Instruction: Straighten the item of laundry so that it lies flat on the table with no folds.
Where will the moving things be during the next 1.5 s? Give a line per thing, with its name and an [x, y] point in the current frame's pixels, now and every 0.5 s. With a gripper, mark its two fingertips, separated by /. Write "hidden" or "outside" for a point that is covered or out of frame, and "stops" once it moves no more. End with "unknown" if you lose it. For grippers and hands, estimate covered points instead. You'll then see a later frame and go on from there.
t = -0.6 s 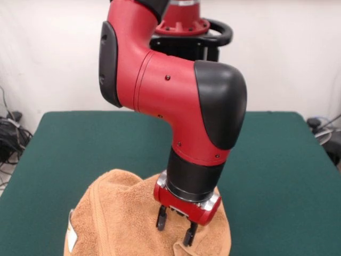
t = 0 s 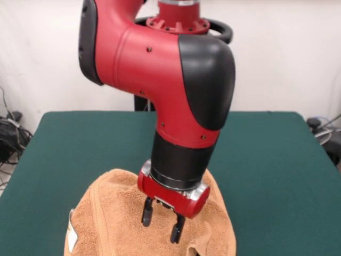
gripper: [171, 238]/[151, 226] [157, 222]/[136, 209] [131, 181]/[109, 169] [123, 144]/[102, 131]

